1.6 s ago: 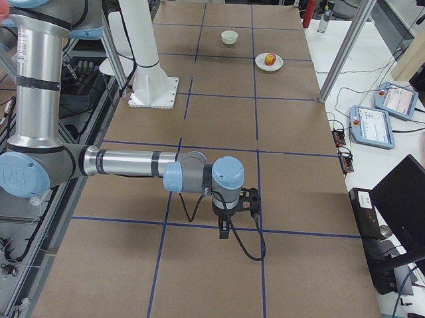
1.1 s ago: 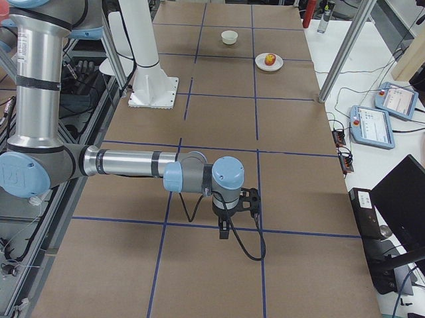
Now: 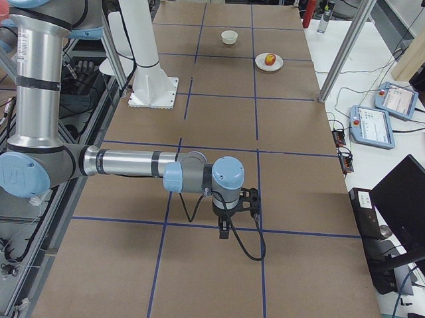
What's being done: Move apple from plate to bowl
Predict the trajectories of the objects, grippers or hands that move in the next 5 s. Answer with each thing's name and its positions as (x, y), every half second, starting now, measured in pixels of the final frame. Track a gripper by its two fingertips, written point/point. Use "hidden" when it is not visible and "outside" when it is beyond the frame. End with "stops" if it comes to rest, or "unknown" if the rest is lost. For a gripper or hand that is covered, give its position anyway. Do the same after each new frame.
red and yellow apple: (270, 60) (270, 60) (270, 60) (270, 60) (270, 60) (270, 60) (270, 60) (270, 60) (272, 50) (264, 33) (247, 16)
right gripper: outside outside (267, 39)/(266, 33) (270, 49)/(268, 43) (272, 58)/(270, 52) (271, 61)/(269, 55) (270, 64)/(268, 58) (270, 64)/(268, 59) (271, 55)/(269, 49) (262, 38)/(261, 33) (245, 20)/(244, 15)

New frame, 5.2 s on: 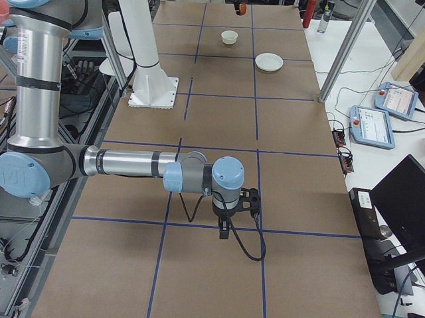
red and yellow apple: (241, 9) (237, 12) (232, 24) (231, 31) (231, 34) stops
right gripper: (238, 14)/(238, 9) (234, 17)/(234, 12) (229, 28)/(229, 22) (229, 35)/(228, 29) (229, 38)/(229, 33) (230, 38)/(229, 32) (229, 35)/(229, 29) (229, 33)/(228, 27) outside outside outside

